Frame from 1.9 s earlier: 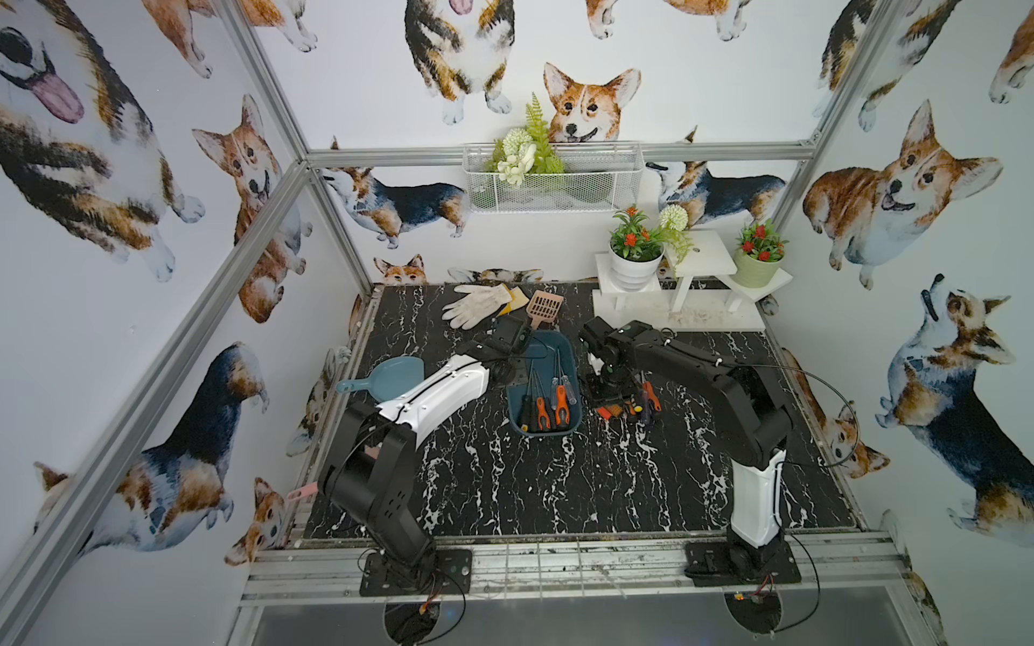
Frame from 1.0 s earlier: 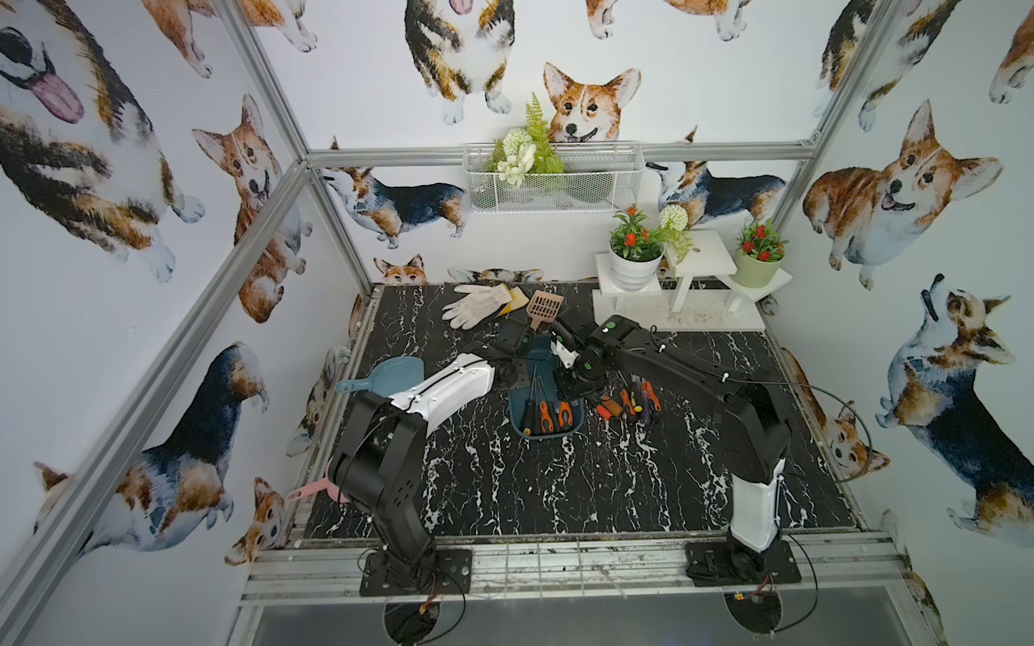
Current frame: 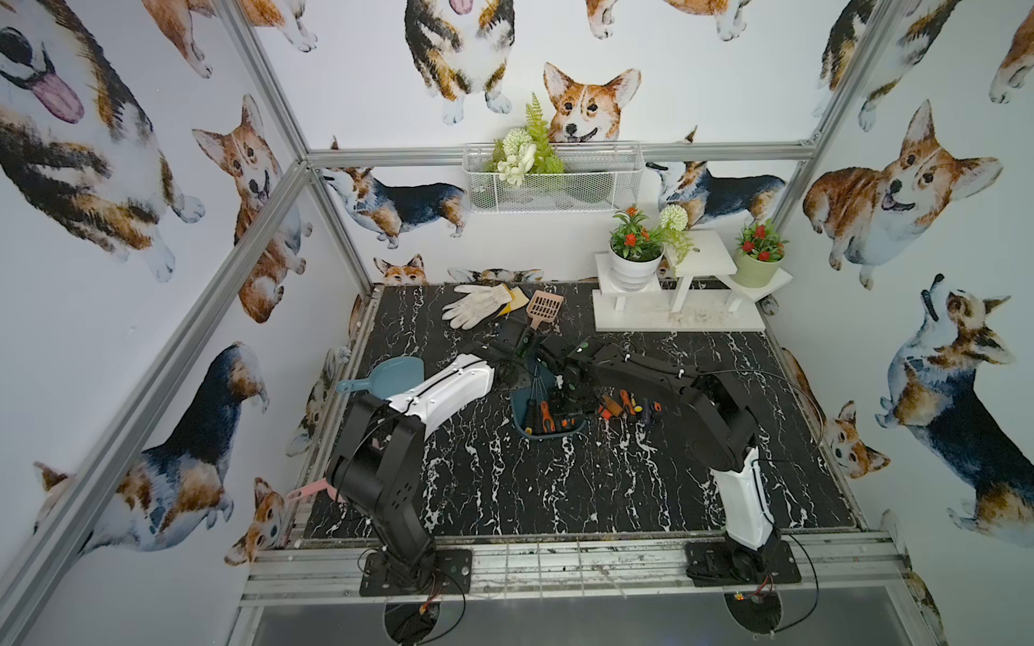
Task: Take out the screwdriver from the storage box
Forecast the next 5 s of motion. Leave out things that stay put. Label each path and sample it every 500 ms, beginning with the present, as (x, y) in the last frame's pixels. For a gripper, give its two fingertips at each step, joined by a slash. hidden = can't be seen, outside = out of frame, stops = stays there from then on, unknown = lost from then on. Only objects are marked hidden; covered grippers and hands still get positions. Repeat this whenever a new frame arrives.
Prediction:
teal storage box: (548, 383) (545, 383) (546, 383) (546, 383) (548, 383) (546, 381) (544, 383) (543, 384) (535, 386) (520, 391) (514, 392)
large orange screwdriver: (565, 396) (565, 392) (565, 392) (562, 395) (567, 394) (569, 385) (573, 379) (584, 374) (591, 386) (581, 397) (587, 394)
orange and black screwdriver: (545, 402) (540, 402) (540, 402) (537, 402) (541, 402) (551, 400) (551, 402) (549, 402) (542, 404) (525, 410) (520, 410)
blue and red screwdriver: (554, 402) (551, 402) (551, 402) (548, 402) (552, 402) (557, 401) (557, 402) (556, 402) (548, 404) (531, 408) (525, 409)
black screwdriver with yellow cap: (532, 402) (527, 402) (528, 402) (525, 401) (530, 401) (536, 402) (535, 404) (535, 404) (527, 405) (512, 410) (506, 412)
clear-handled screwdriver: hidden hidden hidden hidden hidden (564, 398) (563, 399) (561, 398) (553, 399) (534, 403) (530, 405)
left gripper: (511, 381)/(519, 381) (508, 381)/(516, 381) (509, 381)/(517, 381) (507, 381)/(515, 381) (510, 381)/(518, 381) (509, 380)/(517, 380) (507, 381)/(515, 381) (506, 381)/(514, 381) (498, 383)/(506, 383) (483, 389)/(491, 389) (477, 391)/(485, 391)
right gripper: (557, 413)/(574, 412) (557, 409)/(571, 407) (556, 409)/(570, 407) (554, 413)/(567, 411) (562, 412)/(572, 410) (564, 398)/(574, 396) (568, 392)/(578, 390) (581, 387)/(590, 385) (588, 401)/(597, 398) (578, 413)/(587, 408) (584, 407)/(594, 404)

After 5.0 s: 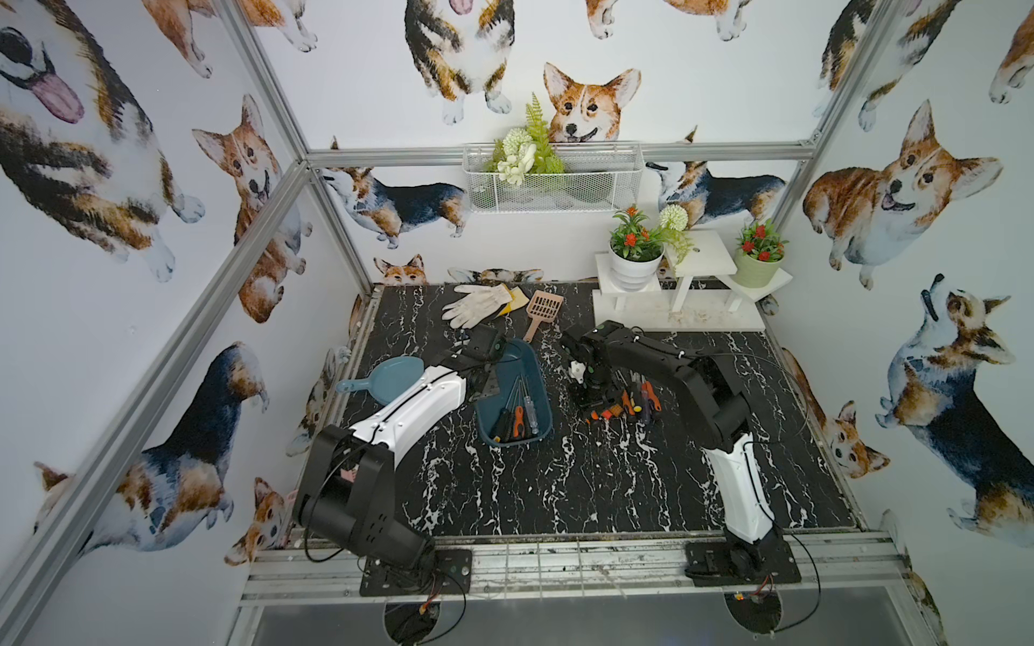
orange and black screwdriver: (520, 410) (520, 410) (521, 409) (522, 407) (526, 405) (530, 403) (533, 402) (535, 402) (533, 402) (538, 398) (543, 393)
right gripper: (585, 407)/(595, 404) (585, 404)/(596, 402) (589, 401)/(604, 399) (592, 397)/(610, 396) (576, 397)/(593, 394) (561, 396)/(576, 393) (540, 404)/(554, 402) (531, 408)/(545, 407) (528, 411)/(540, 410) (534, 407)/(544, 405) (540, 401)/(548, 399)

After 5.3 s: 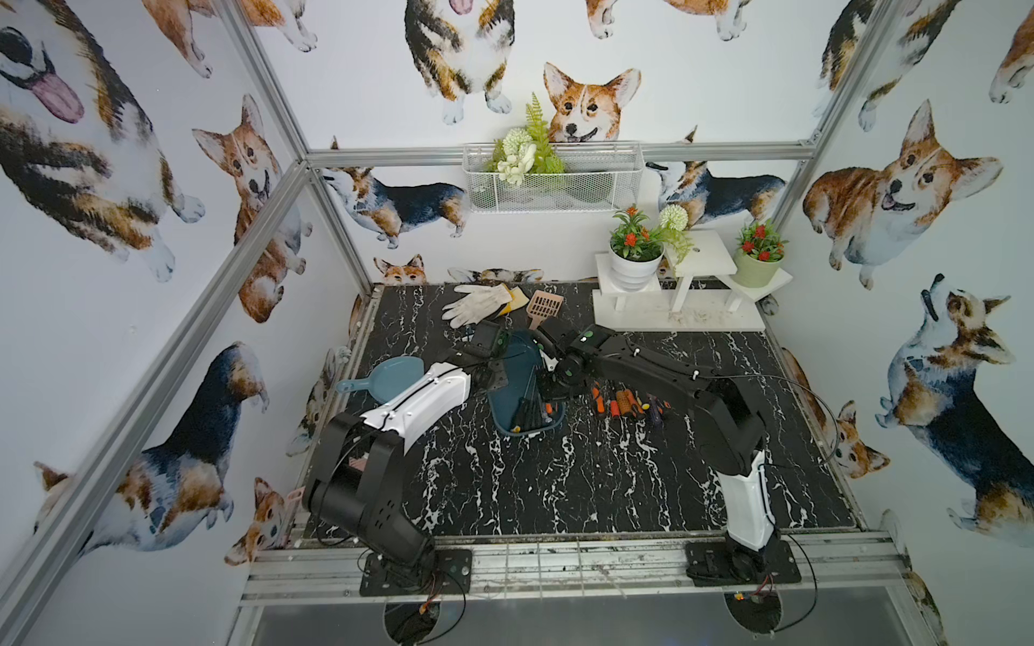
orange and black screwdriver: (546, 391) (567, 376) (575, 384) (577, 389) stops
right gripper: (543, 397)/(551, 396) (564, 384)/(572, 383) (572, 392)/(580, 391) (574, 397)/(582, 395) (575, 402)/(583, 399) (575, 405)/(583, 401) (575, 405)/(583, 402) (573, 405)/(585, 402) (575, 400)/(589, 396) (570, 386)/(585, 384) (556, 386)/(571, 383)

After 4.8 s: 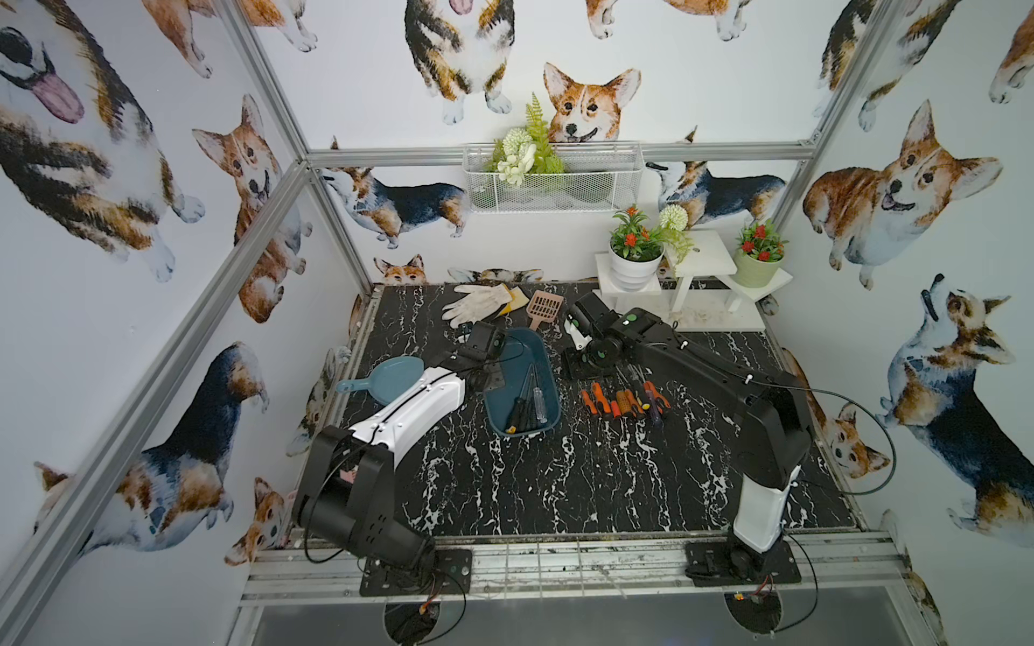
blue and red screwdriver: (536, 401) (536, 401) (538, 401) (540, 400) (542, 397) (549, 388) (564, 381) (587, 382) (605, 388) (611, 393) (611, 396)
right gripper: (567, 378)/(582, 376) (540, 397)/(554, 394) (534, 403)/(548, 400) (534, 409)/(546, 406) (539, 407)/(547, 405) (546, 397)/(554, 396) (562, 389)/(570, 388) (585, 390)/(593, 388) (602, 396)/(610, 395) (606, 402)/(617, 400) (604, 404)/(619, 402)

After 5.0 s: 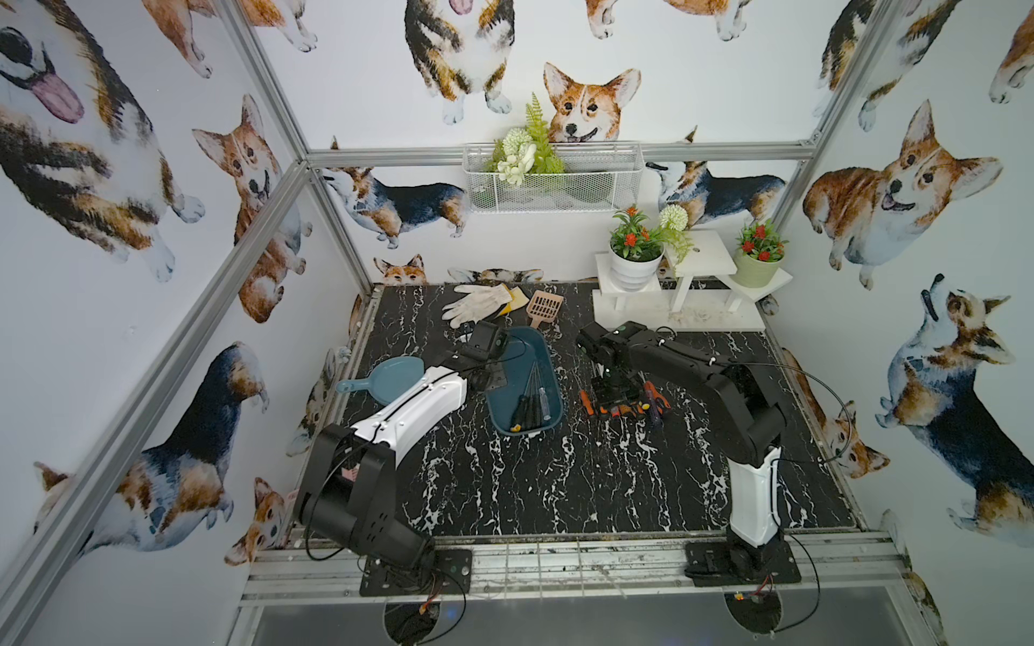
black screwdriver with yellow cap: (523, 399) (523, 399) (523, 401) (525, 401) (525, 401) (525, 401) (526, 399) (527, 397) (527, 388) (566, 379) (617, 381)
right gripper: (604, 404)/(619, 402) (601, 389)/(616, 388) (565, 384)/(580, 383) (537, 394)/(551, 394) (526, 402)/(541, 402) (520, 406)/(534, 408) (521, 406)/(532, 407) (523, 405)/(532, 405) (523, 396)/(532, 396) (563, 384)/(571, 383) (614, 384)/(622, 383)

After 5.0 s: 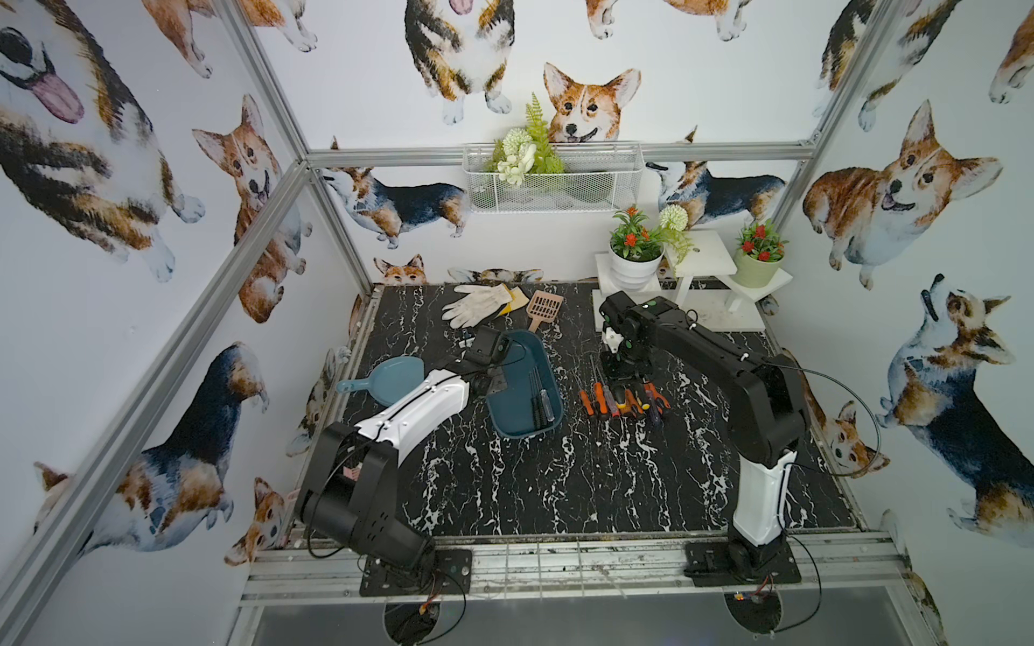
right gripper: (614, 384)/(622, 383) (619, 392)/(627, 391) (616, 396)/(627, 394) (610, 379)/(625, 377) (583, 379)/(597, 377) (544, 395)/(559, 391) (531, 411)/(545, 408) stops

